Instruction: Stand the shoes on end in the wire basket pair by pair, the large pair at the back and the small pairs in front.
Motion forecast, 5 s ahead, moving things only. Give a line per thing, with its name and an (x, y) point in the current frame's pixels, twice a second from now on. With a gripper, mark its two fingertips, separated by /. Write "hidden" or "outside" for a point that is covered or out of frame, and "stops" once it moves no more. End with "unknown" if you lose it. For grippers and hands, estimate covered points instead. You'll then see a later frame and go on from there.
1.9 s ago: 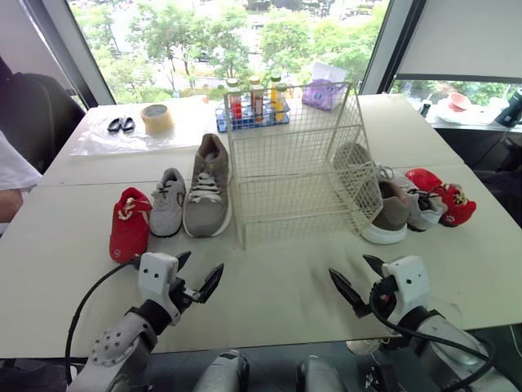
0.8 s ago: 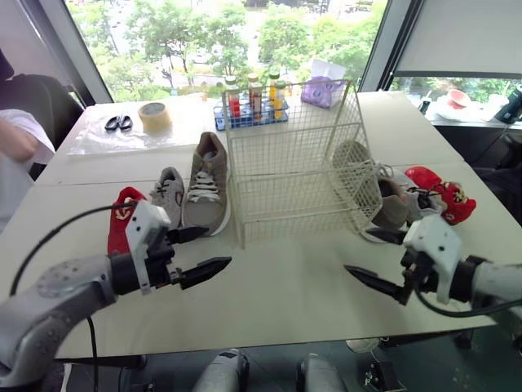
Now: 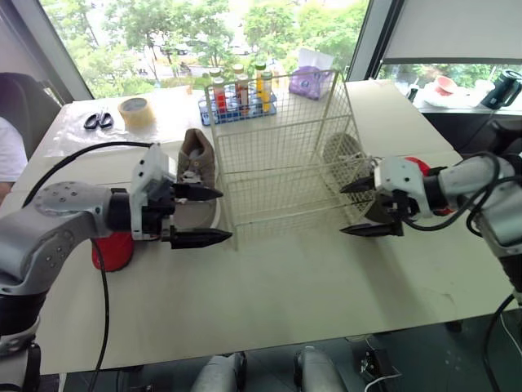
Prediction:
white wire basket: (287, 159) (288, 159) (281, 153) (274, 148) (281, 147) (285, 144) (294, 145) (292, 145) (290, 144) (289, 143) (284, 143)
large brown sneaker: (360, 185) (362, 184) (364, 184) (366, 184) (367, 184) (367, 184) (374, 186) (373, 185) (375, 178) (392, 144) (411, 85)
small white sneaker: (403, 193) (405, 194) (405, 194) (405, 194) (405, 194) (405, 194) (418, 197) (417, 197) (415, 196) (411, 194) (405, 190)
small red shoe: (430, 186) (431, 187) (431, 187) (431, 187) (432, 187) (431, 187) (446, 193) (443, 191) (440, 189) (439, 188) (435, 186)
left gripper: (223, 194)/(232, 234) (220, 192)/(231, 232) (221, 191)/(233, 231) (222, 189)/(234, 229) (225, 185)/(237, 225) (229, 186)/(241, 226) (231, 186)/(242, 226) (237, 185)/(247, 225) (241, 183)/(251, 223) (243, 177)/(253, 218) (243, 141)/(254, 178)
right gripper: (339, 191)/(339, 230) (335, 205)/(334, 215) (324, 202)/(323, 211) (313, 198)/(312, 206) (317, 199)/(316, 207) (324, 189)/(323, 206) (375, 122)/(356, 164) (388, 166)/(370, 187) (398, 188)/(380, 195) (416, 158)/(403, 167) (449, 93)/(437, 100)

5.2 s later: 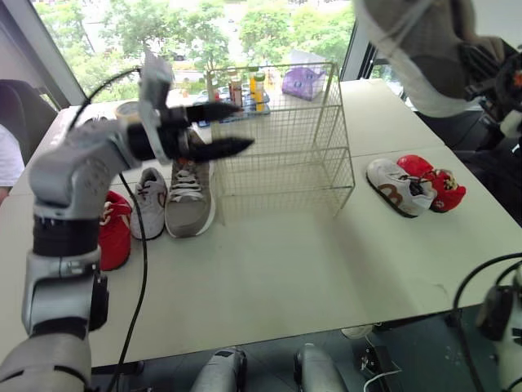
large brown sneaker: (420, 45) (285, 91) (259, 114) (266, 81) (273, 47) (274, 56) (269, 61) (278, 48) (329, 31) (323, 42) (313, 49)
left gripper: (242, 108)/(255, 141) (200, 73)/(210, 89) (198, 105)/(208, 113) (207, 89)/(215, 90) (216, 73)/(223, 67) (220, 85)/(226, 80) (220, 95)/(227, 90) (230, 108)/(240, 110) (220, 118)/(237, 121) (219, 120)/(237, 124) (214, 115)/(233, 120)
right gripper: (471, 45)/(458, 49) (357, 78)/(352, 103) (325, 91)/(320, 116) (335, 70)/(326, 84) (346, 49)/(333, 53) (339, 21)/(327, 23) (325, 2)/(314, 7) (326, 0)/(319, 4) (354, 2)/(350, 4) (334, 12)/(326, 27) (331, 22)/(313, 62)

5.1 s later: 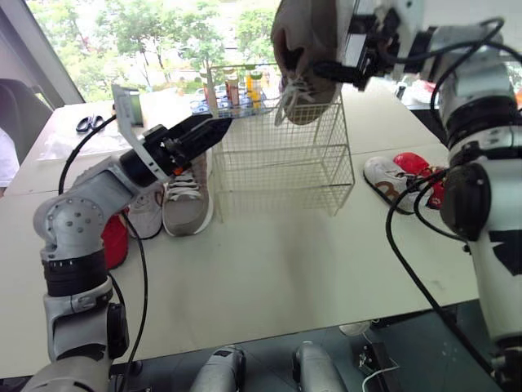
large brown sneaker: (311, 51) (299, 84) (305, 85) (308, 85) (311, 85) (312, 86) (312, 86) (306, 83) (307, 82) (310, 83) (315, 84)
large brown sneaker: (188, 184) (186, 185) (190, 183) (192, 182) (194, 181) (195, 179) (195, 175) (185, 162) (201, 42) (267, 17) (253, 35)
left gripper: (213, 114)/(232, 119) (231, 119)/(250, 125) (163, 96)/(193, 97) (164, 118)/(188, 123) (183, 146)/(199, 156) (188, 154)/(203, 163) (189, 158)/(203, 167) (170, 150)/(181, 157) (179, 30)/(192, 38) (244, 5)/(257, 11) (241, 31)/(253, 38)
right gripper: (330, 24)/(311, 69) (378, 4)/(345, 11) (344, 39)/(309, 75) (330, 54)/(296, 97) (324, 62)/(291, 104) (322, 63)/(289, 105) (321, 64)/(288, 105) (324, 62)/(290, 105) (329, 61)/(293, 102) (340, 60)/(301, 101) (349, 63)/(309, 104)

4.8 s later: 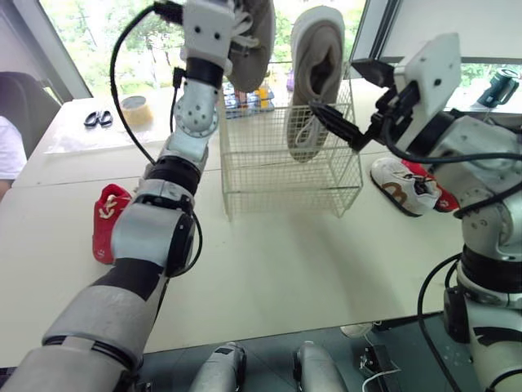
large brown sneaker: (249, 24) (258, 52) (257, 84) (259, 92) (259, 93) (257, 94) (259, 92) stops
small white sneaker: (404, 186) (404, 187) (400, 189) (400, 189) (400, 189) (400, 188) (396, 188) (377, 91) (312, 132) (289, 140) (291, 134)
left gripper: (237, 12)/(249, 20) (248, 60)/(260, 64) (238, 90)/(277, 108) (230, 151)/(251, 174) (243, 166)/(259, 196) (246, 171)/(263, 202) (248, 174)/(266, 203) (242, 144)/(259, 162) (249, 136)/(263, 149) (245, 140)/(256, 148) (256, 137)/(265, 141)
right gripper: (350, 63)/(309, 103) (349, 64)/(308, 105) (348, 65)/(306, 105) (406, 112)/(365, 138) (441, 171)/(407, 183) (429, 180)/(405, 190) (418, 189)/(401, 198) (412, 98)/(397, 115) (338, 132)/(334, 152) (352, 102)/(334, 152) (340, 122)/(324, 151)

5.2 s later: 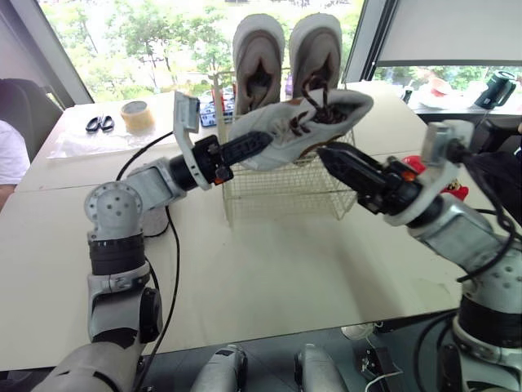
small white sneaker: (298, 128) (285, 108) (285, 106) (288, 109) (306, 85) (323, 97) (319, 129) (315, 140) (316, 143) stops
small white sneaker: (153, 202) (154, 202) (154, 202) (153, 202) (152, 203) (151, 202) (151, 202) (151, 202) (153, 201) (155, 194) (155, 185)
left gripper: (264, 135)/(273, 137) (255, 119)/(264, 120) (256, 118)/(265, 118) (259, 122)/(268, 123) (244, 139)/(259, 145) (236, 157)/(255, 169) (233, 158)/(253, 170) (204, 149)/(228, 160) (162, 157)/(181, 165) (148, 164)/(162, 171) (151, 162)/(163, 169)
right gripper: (328, 143)/(316, 150) (310, 118)/(298, 122) (307, 110)/(296, 111) (309, 105)/(299, 106) (321, 72)/(312, 80) (330, 80)/(323, 91) (339, 107)/(327, 128) (367, 94)/(347, 131) (330, 96)/(315, 149) (297, 107)/(287, 166) (301, 110)/(286, 165)

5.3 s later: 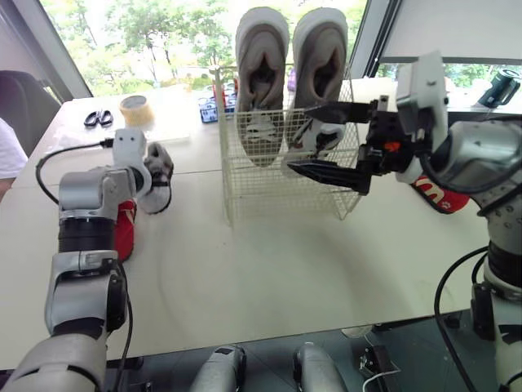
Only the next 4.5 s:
large brown sneaker: (261, 87) (266, 87) (270, 87) (272, 88) (264, 92) (262, 92) (262, 92) stops
small white sneaker: (156, 179) (193, 153) (230, 128) (259, 114) (251, 143) (249, 149) stops
small red shoe: (436, 184) (439, 185) (442, 187) (442, 187) (433, 183) (430, 182) (430, 182) (428, 182) (419, 143) (400, 49)
left gripper: (153, 161)/(164, 167) (187, 143)/(202, 148) (221, 125)/(240, 130) (243, 114)/(266, 119) (214, 133)/(247, 140) (221, 151)/(246, 170) (237, 170)/(250, 201) (237, 172)/(251, 202) (234, 162)/(249, 188) (227, 134)/(241, 149)
right gripper: (303, 112)/(286, 165) (308, 108)/(289, 161) (312, 104)/(291, 157) (316, 101)/(293, 154) (316, 106)/(294, 156) (389, 140)/(360, 172) (479, 181)/(444, 191) (461, 184)/(436, 193) (447, 151)/(429, 160) (440, 64)/(426, 78)

